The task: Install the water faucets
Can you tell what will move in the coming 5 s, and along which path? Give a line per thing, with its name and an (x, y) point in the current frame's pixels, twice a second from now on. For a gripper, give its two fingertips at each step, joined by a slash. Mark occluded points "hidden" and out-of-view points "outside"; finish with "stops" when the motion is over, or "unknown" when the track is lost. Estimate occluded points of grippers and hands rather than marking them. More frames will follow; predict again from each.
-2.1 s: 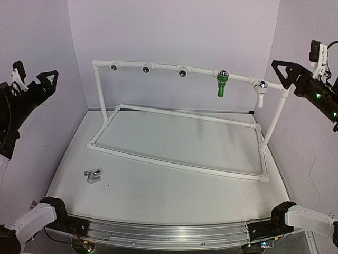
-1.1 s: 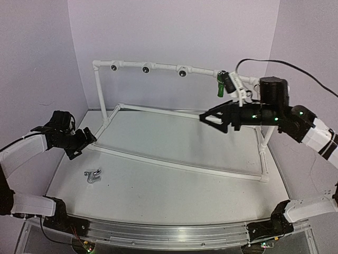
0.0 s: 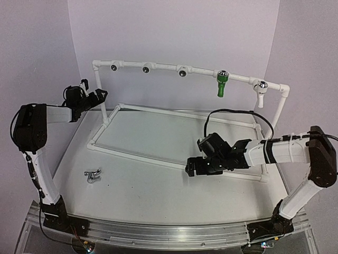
white PVC pipe frame: (185, 119) (185, 119) (180, 118) (169, 116) (162, 117) stops
chrome faucet: (93, 176) (93, 176) (93, 176) (93, 176) (92, 184) (92, 184) (92, 184) (99, 183) (129, 163) (160, 148) (161, 152)
left gripper: (102, 91)/(107, 94) (101, 90)/(107, 93) (95, 96)/(99, 98) (82, 106)/(86, 108) (73, 110)/(78, 112) (86, 145)/(81, 150) (99, 180)/(83, 188) (103, 183)/(98, 186) (131, 162)/(129, 167) (163, 148)/(163, 152) (164, 151)/(165, 155)
right gripper: (187, 174)/(186, 166) (200, 180)/(200, 169) (203, 175)/(204, 167) (205, 169)/(205, 160) (198, 168)/(198, 158) (192, 164)/(192, 157) (185, 161)/(185, 156) (185, 160)/(184, 154) (182, 154)/(175, 146) (171, 150)/(162, 140) (165, 151)/(163, 148)

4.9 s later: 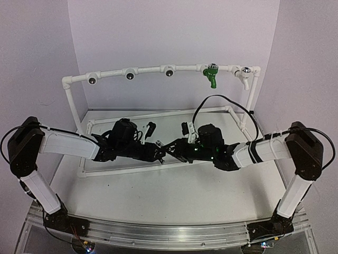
white PVC pipe frame: (163, 117) (163, 117) (163, 117) (163, 117) (163, 117) (163, 117) (163, 117) (163, 117) (162, 119) (162, 125) (160, 130)
chrome faucet: (161, 151) (166, 156) (169, 157) (169, 156) (169, 155) (169, 153) (182, 154) (206, 145) (213, 136) (198, 124) (187, 112)
left gripper: (164, 151)/(164, 155) (165, 154)/(167, 157) (157, 134)/(158, 137) (167, 139)/(167, 142) (171, 141)/(171, 144) (170, 138)/(171, 141) (157, 131)/(158, 134) (168, 153)/(167, 157) (176, 168)/(175, 172) (180, 172)/(180, 177) (183, 179)/(183, 184)
right gripper: (164, 150)/(162, 147) (168, 154)/(167, 151) (172, 154)/(172, 151) (171, 153)/(171, 150) (169, 152)/(169, 148) (167, 149)/(167, 146) (178, 150)/(179, 146) (202, 143)/(204, 140) (209, 134)/(212, 131) (194, 122)/(197, 119) (183, 109)/(186, 106)

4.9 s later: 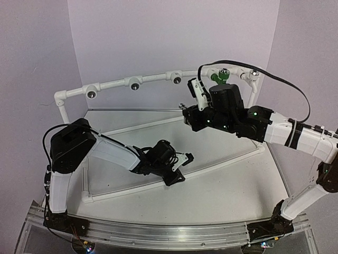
chrome faucet: (187, 115) (187, 107) (188, 106) (187, 106) (186, 105) (184, 105) (185, 98) (184, 93) (183, 92) (184, 90) (183, 87)
left gripper: (183, 176)/(183, 181) (172, 154)/(173, 159) (153, 101)/(154, 105) (133, 59)/(134, 62) (126, 69)/(128, 73) (120, 80)/(122, 84) (118, 84)/(120, 90) stops
right gripper: (183, 113)/(186, 110) (182, 104)/(185, 101) (183, 103)/(186, 100) (183, 103)/(186, 99) (181, 102)/(184, 99) (179, 102)/(182, 99) (180, 96)/(183, 93) (179, 91)/(182, 88) (178, 91)/(181, 88) (180, 90)/(182, 86) (179, 86)/(181, 81)

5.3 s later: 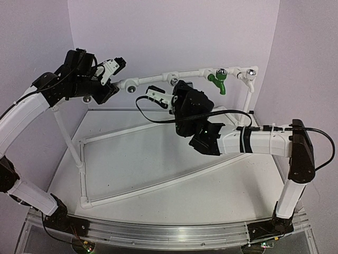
chrome faucet: (182, 86) (181, 86) (180, 87) (178, 87) (177, 88) (176, 89) (175, 89) (173, 90) (171, 90) (169, 89) (166, 88)
left gripper: (116, 85)/(118, 91) (116, 85)/(118, 91) (117, 84)/(119, 88) (117, 82)/(119, 86) (116, 81)/(118, 85) (116, 97)/(117, 101) (121, 109)/(121, 112) (139, 138)/(139, 142) (155, 169)/(154, 173) (156, 177)/(155, 182) (155, 179)/(154, 185)
right gripper: (178, 86)/(180, 81) (178, 86)/(180, 81) (176, 86)/(178, 81) (174, 86)/(177, 83) (173, 86)/(176, 83) (171, 86)/(175, 84) (169, 87)/(173, 84) (168, 85)/(172, 83) (167, 84)/(171, 82) (166, 85)/(169, 82) (165, 85)/(167, 82)

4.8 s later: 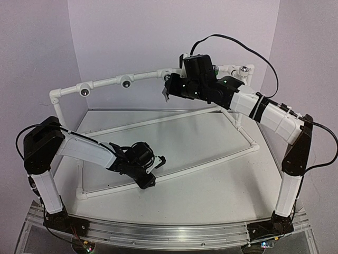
chrome faucet: (167, 89) (165, 88) (167, 87) (167, 86) (169, 88) (174, 93) (184, 120) (192, 134) (184, 139) (174, 144) (170, 142)
left gripper: (155, 179)/(154, 185) (155, 179)/(154, 185) (157, 180)/(156, 186) (157, 180)/(156, 187) (158, 182)/(158, 187) (160, 183)/(160, 189) (162, 182)/(162, 188) (170, 173)/(170, 176) (157, 126)/(157, 130) (163, 134)/(163, 138) (162, 131)/(162, 135)
right gripper: (165, 85)/(168, 82) (164, 85)/(165, 82) (167, 84)/(167, 81) (167, 83)/(168, 80) (169, 84)/(170, 81) (173, 90)/(174, 87) (179, 117)/(182, 114) (185, 133)/(185, 130) (176, 137)/(176, 133) (166, 142)/(166, 139) (161, 140)/(161, 137)

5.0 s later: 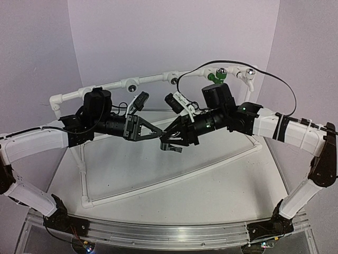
chrome faucet: (170, 142) (167, 136) (167, 136) (167, 135) (166, 135) (179, 132) (190, 115) (181, 96) (182, 88) stops
left gripper: (162, 131)/(162, 135) (158, 126)/(158, 130) (159, 127)/(159, 131) (158, 125)/(158, 129) (157, 125)/(157, 129) (157, 132)/(157, 135) (168, 171)/(168, 175) (169, 187)/(168, 192) (165, 181)/(165, 187) stops
right gripper: (161, 140)/(161, 137) (162, 137)/(163, 132) (161, 130)/(160, 125) (158, 129)/(158, 124) (157, 130)/(157, 125) (172, 128)/(173, 124) (184, 114)/(186, 110) (174, 95)/(176, 91) (176, 88)/(177, 84) stops

